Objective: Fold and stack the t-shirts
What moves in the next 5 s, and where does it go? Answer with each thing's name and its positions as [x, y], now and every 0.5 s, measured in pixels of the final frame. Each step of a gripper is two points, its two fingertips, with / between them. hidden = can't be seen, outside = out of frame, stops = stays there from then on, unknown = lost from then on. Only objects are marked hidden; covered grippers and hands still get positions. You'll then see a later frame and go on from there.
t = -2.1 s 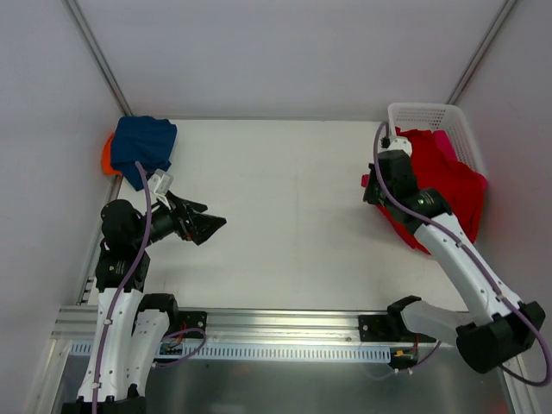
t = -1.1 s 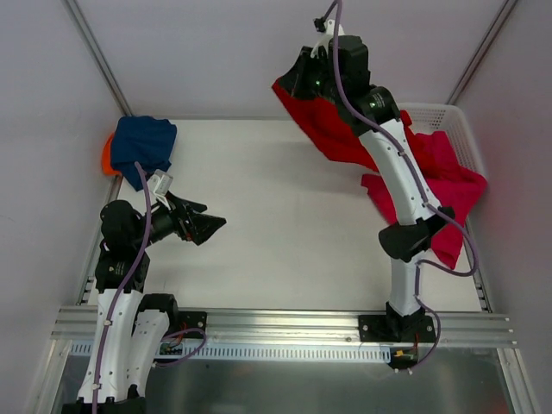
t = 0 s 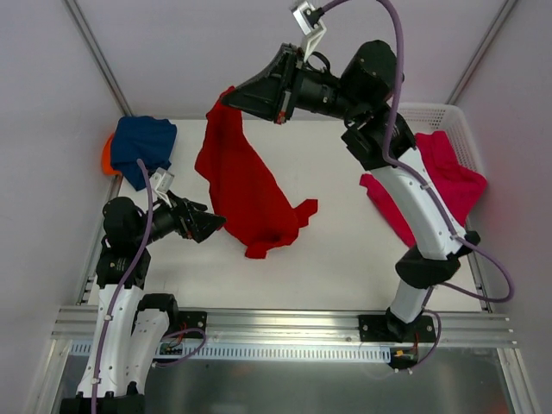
red t-shirt: [248, 187] [297, 237] [323, 279] [330, 287] [365, 289] [358, 297] [356, 298] stops
robot's left gripper: [207, 205]/[225, 215] [193, 201]/[216, 205] [237, 209]/[257, 215] [281, 271]/[297, 293] [286, 278]/[303, 303] [296, 290]/[310, 319] [307, 297]/[320, 328] [295, 285]/[308, 319] [294, 281]/[306, 315] [297, 278]/[310, 309] [298, 280]/[312, 310]
robot's right gripper: [224, 97]/[224, 97] [338, 178]/[338, 178] [327, 200]/[327, 200] [365, 224]/[365, 224] [461, 231]/[461, 231] [447, 239]/[447, 239] [447, 243]/[447, 243] [440, 246]/[440, 246] [436, 246]/[436, 246] [431, 249]/[431, 249] [427, 252]/[427, 252]

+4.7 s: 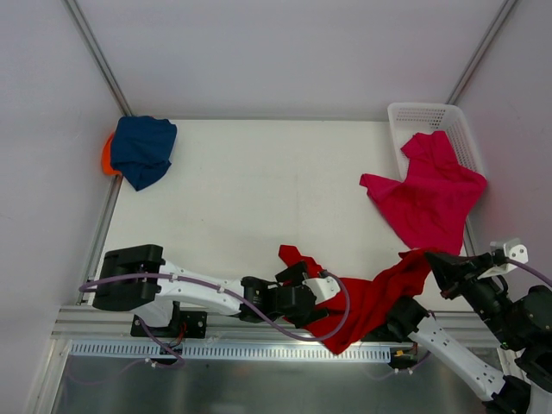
red t-shirt: [354, 299] [353, 299] [352, 299] [351, 299] [347, 298] [342, 298] [299, 251] [327, 246] [349, 244] [360, 245] [370, 246]
robot's left gripper: [298, 277]/[312, 307] [299, 281]/[312, 311] [309, 292]/[322, 323] [309, 293]/[320, 316] [311, 300]/[312, 301] [304, 286]/[304, 287] [227, 181]/[228, 182] [243, 159]/[244, 160] [200, 152]/[201, 153] [187, 164]/[188, 165] [203, 171]/[205, 175]
robot's right gripper: [428, 251]/[428, 251] [427, 252]/[427, 252] [423, 253]/[423, 253] [422, 253]/[422, 253] [417, 254]/[417, 254] [414, 252]/[414, 252] [404, 230]/[404, 230] [463, 212]/[463, 212] [547, 230]/[547, 230] outside [541, 155]/[541, 155]

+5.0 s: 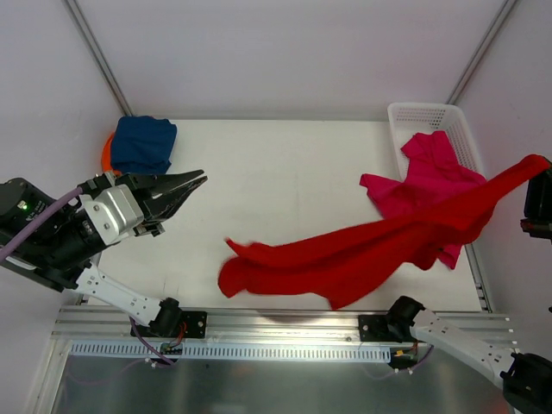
red t-shirt: [371, 246] [405, 246] [438, 246] [382, 211] [254, 201] [310, 177] [360, 233] [279, 190] [284, 204] [303, 216] [325, 224]
robot's left gripper: [203, 171]/[205, 175] [225, 183]/[251, 233] [360, 223]/[370, 256] [286, 180]/[308, 212] [213, 178]/[244, 205] [235, 186]/[262, 216] [259, 198]/[280, 230] [239, 192]/[264, 223] [240, 192]/[265, 222] [255, 197]/[278, 227] [243, 192]/[270, 218]
robot's right gripper: [541, 155]/[541, 155] [493, 153]/[493, 153] [506, 175]/[506, 175] [339, 90]/[339, 90] [218, 129]/[218, 129] [463, 80]/[463, 80] [351, 152]/[351, 152] [321, 67]/[321, 67] [302, 66]/[302, 66] [395, 109]/[395, 109] [302, 130]/[302, 130]

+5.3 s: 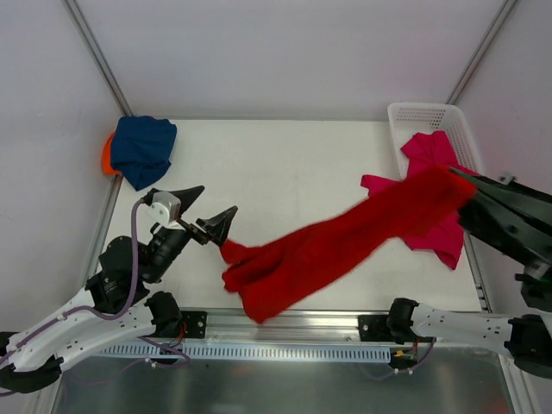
red t-shirt: [345, 241] [437, 249] [328, 204] [323, 209] [324, 213] [326, 213] stops
robot's left gripper: [203, 185]/[236, 205] [223, 190]/[254, 210] [225, 190]/[256, 211] [233, 191]/[263, 212] [297, 224]/[317, 244] [327, 267]/[346, 287] [309, 278]/[332, 296] [312, 275]/[335, 293] [317, 287]/[338, 306] [319, 290]/[339, 308] [326, 294]/[340, 306]
robot's right gripper: [448, 170]/[448, 170] [389, 35]/[389, 35] [357, 139]/[357, 139] [397, 127]/[397, 127] [412, 141]/[412, 141] [418, 147]/[418, 147] [417, 150]/[417, 150] [417, 149]/[417, 149] [416, 151]/[416, 151] [416, 154]/[416, 154] [414, 158]/[414, 158]

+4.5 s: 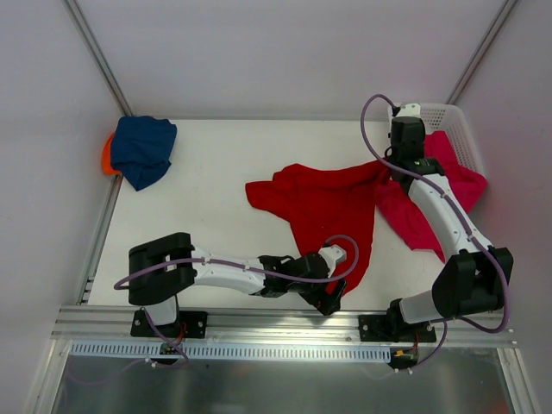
red t-shirt: [326, 215] [326, 217] [327, 218] [327, 218] [326, 212] [318, 213] [327, 203] [319, 205] [311, 210] [314, 238] [312, 239]
robot's left gripper: [319, 289]/[339, 308] [325, 293]/[340, 307] [335, 300]/[338, 302] [336, 298]/[337, 298] [321, 250]/[322, 250] [270, 222]/[270, 222] [148, 167]/[149, 168] [97, 169]/[98, 169] [109, 170]/[110, 170] [228, 218]/[229, 218] [229, 201]/[260, 217]
robot's right gripper: [416, 153]/[416, 153] [414, 158]/[414, 158] [415, 162]/[415, 162] [414, 165]/[414, 165] [407, 159]/[407, 159] [408, 166]/[408, 166] [472, 161]/[472, 161] [492, 160]/[492, 160] [478, 116]/[478, 116] [396, 163]/[396, 163] [402, 164]/[402, 164]

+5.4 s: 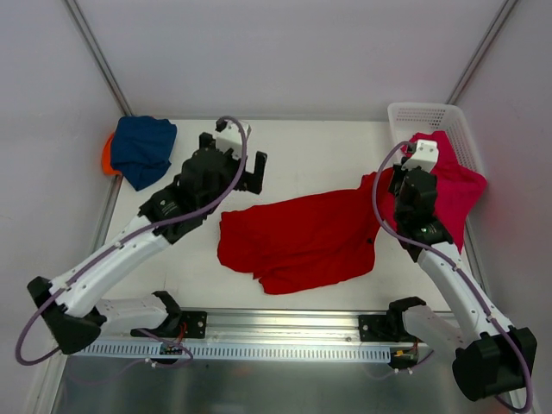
red t-shirt: [307, 240] [306, 241] [306, 241] [306, 241] [306, 237] [309, 192] [307, 203] [305, 215] [299, 220] [275, 194] [280, 226]
robot's left gripper: [228, 154]/[263, 167] [241, 182]/[265, 186] [252, 208]/[275, 208] [256, 216]/[273, 218] [265, 213]/[266, 213] [251, 130]/[252, 130] [194, 184]/[195, 184] [214, 217]/[215, 218] [248, 124]/[249, 124] [214, 81]/[215, 81] [180, 205]/[210, 220]
robot's right gripper: [404, 167]/[404, 167] [396, 175]/[396, 175] [395, 179]/[395, 179] [396, 182]/[396, 182] [400, 183]/[400, 183] [404, 151]/[404, 151] [417, 175]/[417, 175] [418, 200]/[418, 200] [363, 125]/[363, 125] [381, 74]/[381, 74] [398, 185]/[398, 185]

